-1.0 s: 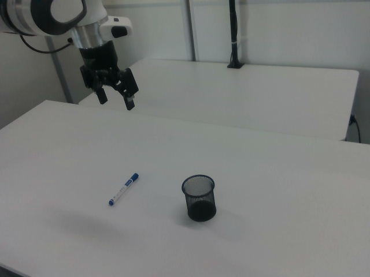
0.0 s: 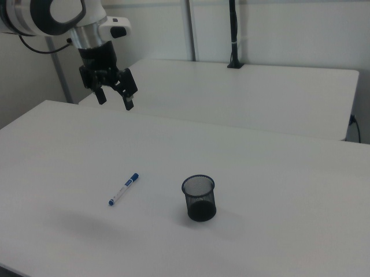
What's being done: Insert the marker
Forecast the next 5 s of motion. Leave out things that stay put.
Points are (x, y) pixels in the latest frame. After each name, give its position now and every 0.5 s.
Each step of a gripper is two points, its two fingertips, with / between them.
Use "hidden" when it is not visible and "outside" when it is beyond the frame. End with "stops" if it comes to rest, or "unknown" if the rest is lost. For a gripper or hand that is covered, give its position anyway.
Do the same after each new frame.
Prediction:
blue and white marker: (124, 189) (124, 189) (124, 189) (124, 189) (124, 189) (123, 189) (124, 181) (139, 152) (168, 137) (181, 148) (195, 158)
gripper: (130, 108)/(105, 103) (135, 122)/(106, 121) (132, 143)/(108, 143) (139, 165)/(116, 163) (138, 175)/(119, 172) (137, 179)/(125, 177) (136, 173)/(132, 172) (153, 138)/(149, 138) (183, 121)/(179, 120) (206, 129)/(202, 127) (209, 141)/(204, 139)

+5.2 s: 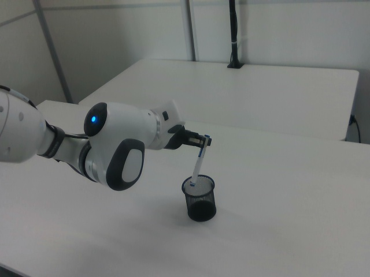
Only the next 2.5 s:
blue and white marker: (199, 161) (200, 173) (201, 184) (202, 192) stops
gripper: (209, 141)/(205, 140) (212, 148)/(208, 147) (222, 150)/(205, 145) (222, 145)/(199, 136) (196, 123)/(175, 115) (145, 118)/(126, 109)

